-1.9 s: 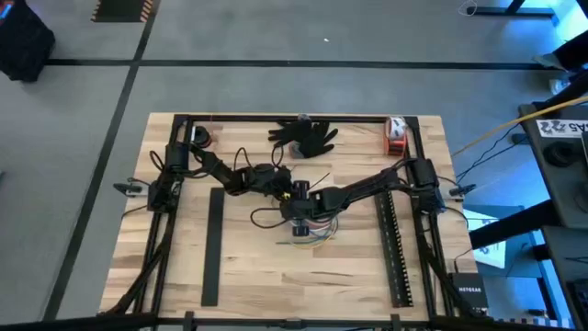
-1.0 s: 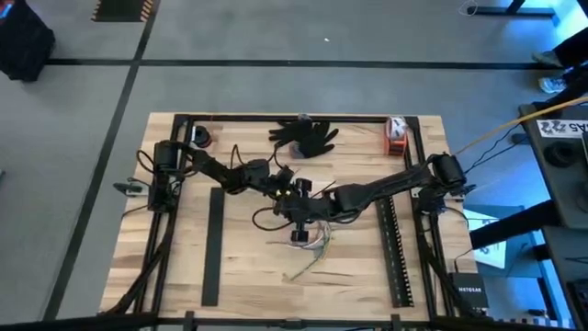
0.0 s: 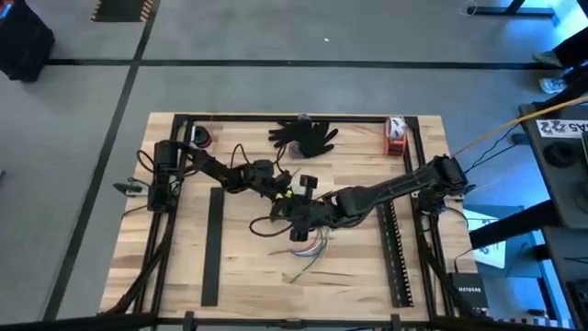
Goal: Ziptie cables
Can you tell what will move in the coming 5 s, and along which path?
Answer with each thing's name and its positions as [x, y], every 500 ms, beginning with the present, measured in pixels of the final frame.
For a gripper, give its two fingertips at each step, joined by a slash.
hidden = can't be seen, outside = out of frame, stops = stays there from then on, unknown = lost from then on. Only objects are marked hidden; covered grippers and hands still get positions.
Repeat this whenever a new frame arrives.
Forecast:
left gripper: [300, 209]/[303, 206] [301, 209]/[304, 206] [301, 210]/[304, 207] [301, 210]/[304, 207] [294, 211]/[298, 206] [282, 214]/[288, 207] [276, 219]/[280, 211] [274, 221]/[279, 214] [275, 216]/[278, 212] [292, 209]/[293, 200] [303, 204]/[304, 193]
right gripper: [294, 217]/[298, 203] [302, 214]/[307, 202] [311, 210]/[316, 202] [309, 207]/[312, 202] [308, 206]/[310, 203] [308, 207]/[310, 204] [308, 207]/[310, 204] [310, 208]/[312, 205] [317, 208]/[319, 205] stops

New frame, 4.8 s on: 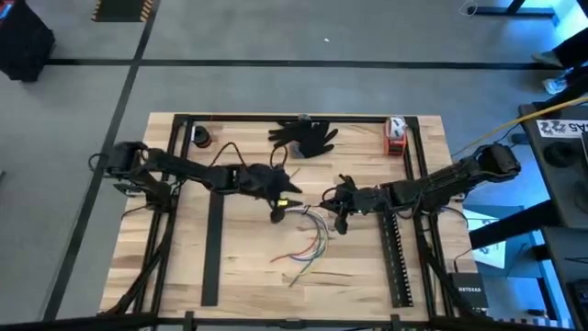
black zip tie: [319, 205] [319, 204] [319, 202] [319, 201] [318, 198] [318, 195] [315, 191] [309, 188] [308, 192] stops
black zip tie: [285, 185] [285, 185] [285, 185] [285, 185] [285, 185] [285, 185] [285, 184] [285, 183] [284, 180] [284, 174] [289, 168]
left gripper: [302, 204]/[302, 192] [305, 204]/[306, 194] [308, 205]/[309, 195] [309, 205]/[311, 197] [308, 207]/[310, 200] [307, 208]/[309, 203] [299, 203]/[301, 197] [284, 191]/[286, 180] [279, 187]/[285, 180] [280, 180]/[284, 176] [285, 172]/[287, 169]
right gripper: [319, 206]/[320, 203] [318, 204]/[319, 202] [318, 203]/[319, 200] [318, 200]/[319, 197] [320, 193]/[322, 190] [323, 186]/[325, 183] [326, 181]/[332, 173] [331, 178]/[344, 162] [334, 179]/[345, 162] [332, 181]/[341, 165] [328, 180]/[336, 164]

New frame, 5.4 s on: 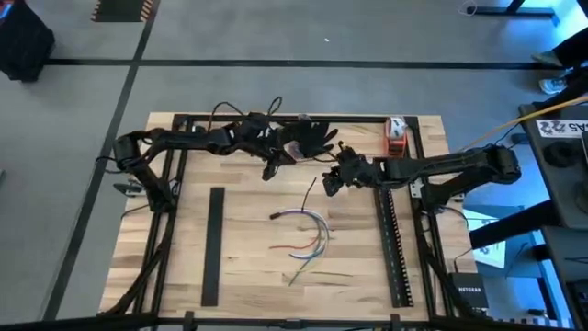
black zip tie: [300, 161] [299, 162] [300, 163] [298, 161] [297, 158] [297, 157] [297, 157] [297, 157] [297, 157] [296, 154] [289, 154]
left gripper: [294, 164]/[296, 161] [293, 163]/[295, 160] [293, 165]/[295, 162] [291, 162]/[293, 159] [290, 159]/[291, 156] [288, 157]/[290, 154] [288, 157]/[290, 154] [288, 157]/[290, 154] [288, 157]/[290, 154] [288, 155]/[290, 152] [281, 156]/[283, 153]
right gripper: [322, 175]/[332, 160] [316, 172]/[326, 155] [316, 171]/[323, 160] [312, 168]/[319, 158] [308, 165]/[315, 156] [304, 164]/[312, 155] [301, 167]/[309, 157] [300, 167]/[308, 157] [302, 170]/[307, 158] [300, 176]/[303, 163] [297, 188]/[300, 173]

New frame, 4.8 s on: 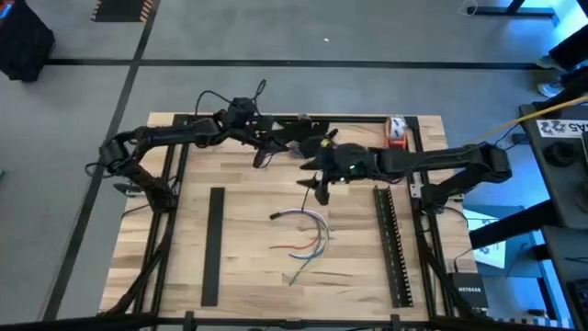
multicolored cable bundle: [308, 239] [308, 239] [308, 238] [309, 237] [309, 237] [309, 239] [305, 232] [301, 224] [302, 224] [303, 227] [305, 230]
black zip tie: [307, 194] [306, 195] [306, 195] [306, 195] [306, 196] [306, 199] [304, 191] [301, 183] [301, 185] [304, 186] [307, 187]
black zip tie: [295, 150] [281, 161] [273, 171] [276, 180] [280, 190] [284, 192] [286, 178] [290, 165] [302, 170] [306, 175] [309, 179]
left gripper: [288, 151]/[289, 148] [272, 163]/[274, 161] [264, 174]/[266, 172] [268, 184]/[270, 181] [273, 194]/[275, 191] [277, 197]/[279, 194] [279, 183]/[281, 181] [283, 170]/[285, 167] [295, 171]/[297, 168] [300, 177]/[302, 174] [304, 184]/[306, 181]
right gripper: [296, 182]/[300, 167] [298, 196]/[300, 182] [302, 207]/[302, 194] [306, 211]/[307, 203] [302, 214]/[303, 209] [301, 218]/[303, 213] [294, 205]/[296, 201] [286, 191]/[288, 188] [285, 192]/[287, 188] [292, 195]/[294, 190] [301, 198]/[304, 192]

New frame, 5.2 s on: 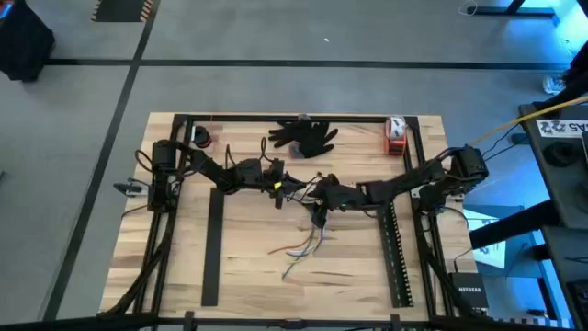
multicolored cable bundle: [305, 232] [306, 231] [306, 231] [306, 232] [306, 232] [305, 230] [306, 228] [310, 224] stops
black zip tie: [310, 181] [311, 181] [309, 183] [307, 186] [310, 190] [314, 188] [320, 185] [329, 180] [336, 176] stops
left gripper: [305, 187]/[307, 184] [306, 187]/[308, 184] [306, 187]/[308, 184] [302, 175]/[294, 163] [291, 174]/[280, 159] [274, 183]/[271, 171] [270, 188]/[271, 179] [284, 189]/[284, 181] [296, 188]/[294, 181] [295, 180]/[293, 171] [294, 184]/[295, 178]
right gripper: [304, 200]/[308, 193] [294, 200]/[299, 188] [288, 196]/[292, 187] [289, 200]/[291, 196] [289, 200]/[292, 196] [292, 195]/[295, 191] [309, 191]/[311, 185] [345, 189]/[348, 178] [375, 192]/[379, 176] [373, 201]/[383, 189] [368, 203]/[379, 196]

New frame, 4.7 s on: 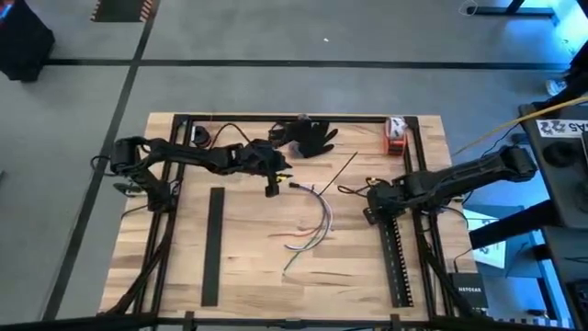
multicolored cable bundle: [312, 222] [312, 222] [309, 222] [300, 226] [287, 228] [279, 219] [279, 200] [280, 184] [283, 172] [289, 173] [304, 181]
black zip tie: [312, 187] [312, 187] [308, 181] [297, 183] [280, 190] [280, 187] [287, 179] [291, 171] [292, 160] [291, 155] [296, 162]
black zip tie: [337, 174] [337, 174] [325, 174] [306, 178] [290, 180] [277, 196] [272, 196] [268, 198] [266, 194] [260, 185] [274, 196]
black slotted cable duct: [393, 246] [390, 247] [382, 247] [369, 236] [348, 218] [337, 212] stops
left gripper: [293, 176]/[292, 166] [295, 190]/[298, 186] [287, 192]/[289, 188] [270, 196]/[272, 193] [248, 198]/[250, 194] [246, 191]/[248, 187] [256, 179]/[258, 175] [258, 170]/[259, 166] [259, 159]/[260, 155] [258, 151]/[259, 148] [269, 162]/[271, 158]
right gripper: [371, 203]/[382, 193] [367, 203]/[377, 199] [356, 204]/[366, 200] [338, 204]/[347, 199] [317, 199]/[323, 193] [305, 193]/[309, 182] [294, 193]/[299, 181] [289, 193]/[297, 183] [287, 193]/[298, 183] [300, 200]/[307, 194] [331, 202]/[335, 198]

